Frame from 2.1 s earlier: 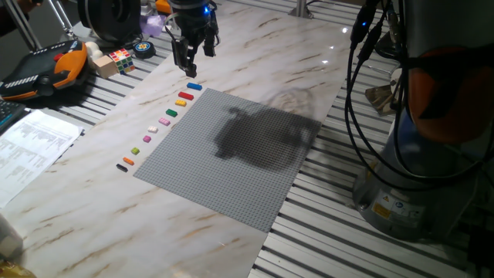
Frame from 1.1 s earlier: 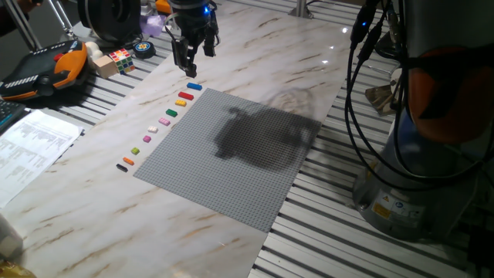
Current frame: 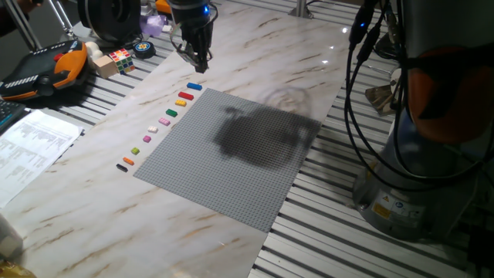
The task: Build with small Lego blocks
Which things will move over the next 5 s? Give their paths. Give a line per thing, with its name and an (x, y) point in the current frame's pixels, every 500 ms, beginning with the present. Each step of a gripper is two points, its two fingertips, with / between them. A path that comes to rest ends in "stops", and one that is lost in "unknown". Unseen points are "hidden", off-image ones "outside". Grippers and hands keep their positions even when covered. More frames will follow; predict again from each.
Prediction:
gripper: (201, 69)/(202, 68) (204, 71)/(204, 71) (208, 75)/(208, 75) (212, 77)/(212, 77) (212, 76)/(212, 76) (211, 75)/(211, 75) (211, 75)/(212, 75) (209, 76)/(209, 75) (207, 75)/(207, 75) (206, 79)/(206, 79) (203, 83)/(203, 83)

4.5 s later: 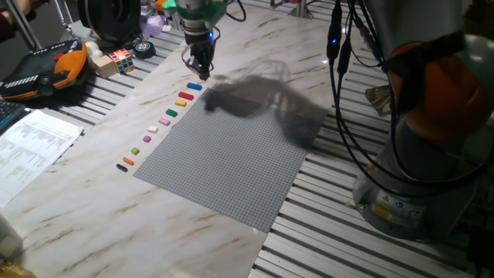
gripper: (206, 77)/(206, 76) (204, 82)/(204, 82) (202, 82)/(202, 82) (201, 83)/(201, 83) (201, 83)/(201, 83) (200, 83)/(201, 83) (195, 86)/(200, 80) (194, 89)/(199, 82) stops

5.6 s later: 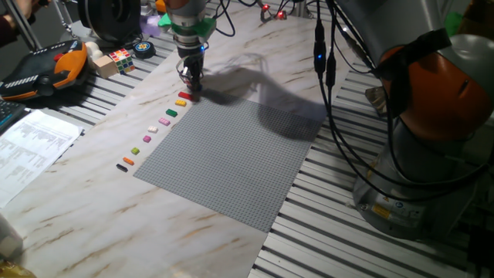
blue Lego brick: (194, 86) (199, 86) (208, 88) (212, 92) stops
gripper: (195, 88)/(197, 85) (198, 84)/(200, 81) (207, 88)/(210, 85) (212, 93)/(215, 90) stops

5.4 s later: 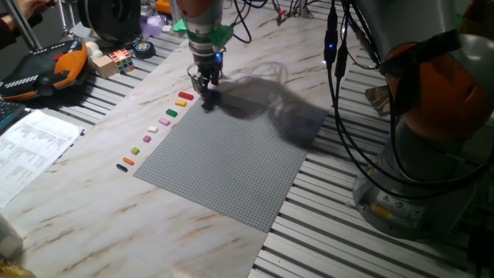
red Lego brick: (186, 96) (186, 96) (186, 96) (186, 96) (186, 96) (186, 96) (187, 95) (189, 94) (196, 91) (204, 94) (207, 97)
gripper: (207, 96)/(217, 85) (196, 93)/(205, 83) (188, 97)/(196, 88) (186, 98)/(193, 90) (186, 99)/(192, 91) (187, 98)/(191, 94) (188, 98)/(190, 94) (188, 97)/(191, 94) (195, 92)/(198, 89) (204, 96)/(207, 93) (207, 99)/(210, 96)

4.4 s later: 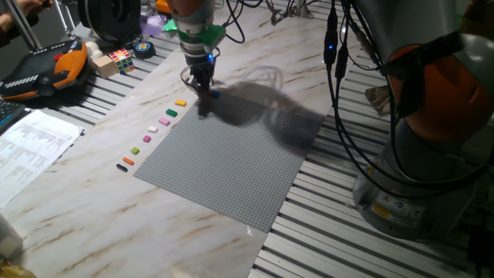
gripper: (203, 94)/(206, 91) (207, 99)/(210, 96) (208, 101)/(211, 98) stops

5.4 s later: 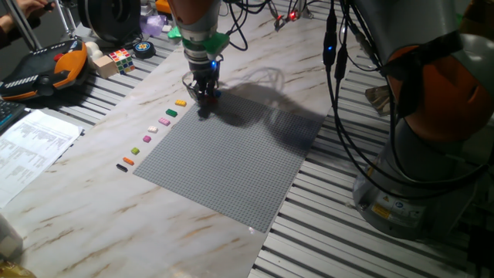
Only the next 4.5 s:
gripper: (204, 103)/(212, 95) (201, 101)/(209, 93) (190, 101)/(198, 93) (182, 104)/(189, 97) (181, 106)/(186, 99) (180, 107)/(185, 100) (180, 107)/(184, 101) (180, 107)/(184, 102) (181, 106)/(183, 103) (185, 102)/(187, 98)

